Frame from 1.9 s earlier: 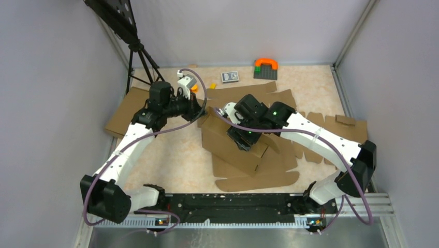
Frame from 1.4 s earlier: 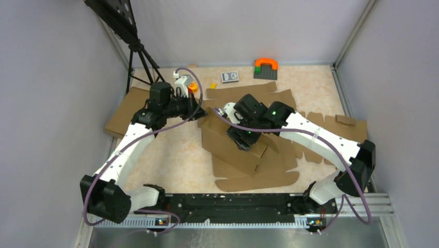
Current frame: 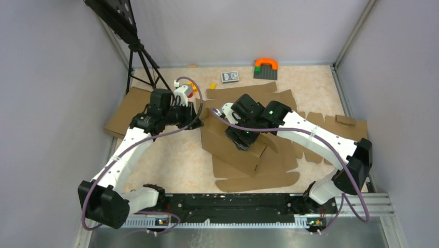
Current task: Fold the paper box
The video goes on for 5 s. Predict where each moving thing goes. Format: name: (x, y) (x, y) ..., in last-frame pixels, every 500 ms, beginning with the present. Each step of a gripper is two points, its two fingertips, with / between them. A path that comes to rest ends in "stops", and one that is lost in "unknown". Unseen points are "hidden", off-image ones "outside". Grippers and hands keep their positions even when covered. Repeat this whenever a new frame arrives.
robot's left gripper: (201, 123)/(203, 124) (193, 122)/(201, 124) (197, 103)/(204, 107) (204, 109)/(204, 109) (203, 114)/(203, 114) (203, 121)/(203, 121) (202, 121)/(202, 121) (200, 125)/(200, 125) stops
robot's right gripper: (240, 146)/(246, 136) (239, 147)/(245, 136) (238, 147)/(245, 136) (239, 147)/(245, 136) (239, 147)/(245, 136) (239, 147)/(245, 136) (239, 147)/(245, 136) (239, 148)/(245, 137) (239, 148)/(245, 136) (229, 140)/(241, 123) (221, 128)/(227, 121)

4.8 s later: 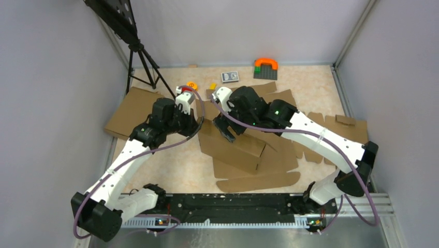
robot's left gripper: (200, 127)/(200, 127) (200, 127)/(200, 127) (199, 128)/(202, 129) (191, 131)/(198, 133) (184, 123)/(194, 127) (193, 123)/(198, 125) (196, 125)/(198, 126) (198, 126)/(198, 126) stops
robot's right gripper: (223, 134)/(234, 119) (221, 128)/(224, 124) (223, 129)/(224, 127) (223, 126)/(224, 126) (224, 127)/(224, 127) (223, 128)/(223, 128) (223, 128)/(223, 128) (223, 130)/(225, 127) (231, 139)/(246, 123) (251, 155)/(268, 143) (256, 150)/(273, 153)

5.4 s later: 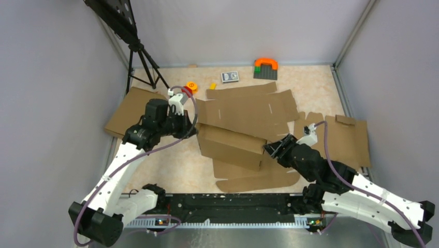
robot's right gripper: (265, 145)/(271, 150) (267, 142)/(271, 145) (266, 142)/(278, 144) (265, 124)/(284, 131) (273, 135)/(291, 132) (269, 140)/(279, 135) (272, 134)/(275, 132) (272, 133)/(273, 133) (271, 133)/(271, 133) (271, 139)/(277, 137) (273, 135)/(278, 133)

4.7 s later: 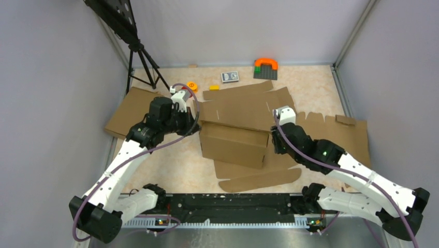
robot's right gripper: (274, 139)/(279, 137) (272, 135)/(274, 134) (269, 134)/(269, 133) (271, 133)/(272, 133) (272, 131)/(272, 131) stops

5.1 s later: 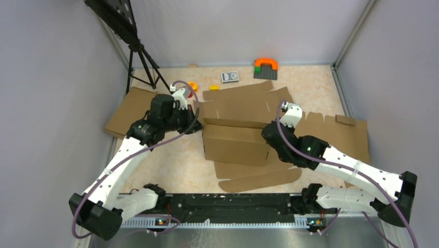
brown paper box: (236, 142) (236, 144) (236, 145) (237, 145) (237, 145) (237, 146) (237, 147) (237, 147) (237, 148) (238, 154) (238, 151)
robot's left gripper: (203, 127)/(203, 127) (203, 131)/(203, 131) (203, 131)/(203, 131) (202, 131)/(202, 131) (203, 132)/(203, 132) (204, 132)/(204, 132) (202, 134)/(204, 135) (195, 126)/(203, 127) (205, 124)/(206, 124) (201, 137)/(203, 137) (191, 130)/(205, 138)

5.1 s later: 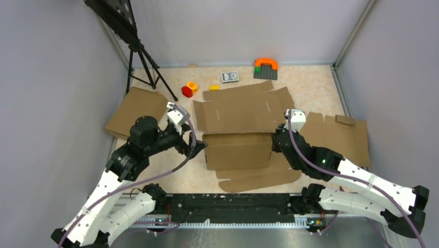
robot's left gripper: (193, 128)/(207, 143) (210, 130)/(214, 154) (214, 135)/(216, 156) (217, 141)/(217, 152) stops
robot's right gripper: (273, 134)/(273, 134) (273, 134)/(273, 134) (273, 134)/(273, 134) (274, 135)/(274, 135) (274, 139)/(283, 138) (274, 124)/(278, 123) (274, 137)/(274, 137) (275, 135)/(275, 135) (274, 137)/(274, 137) stops

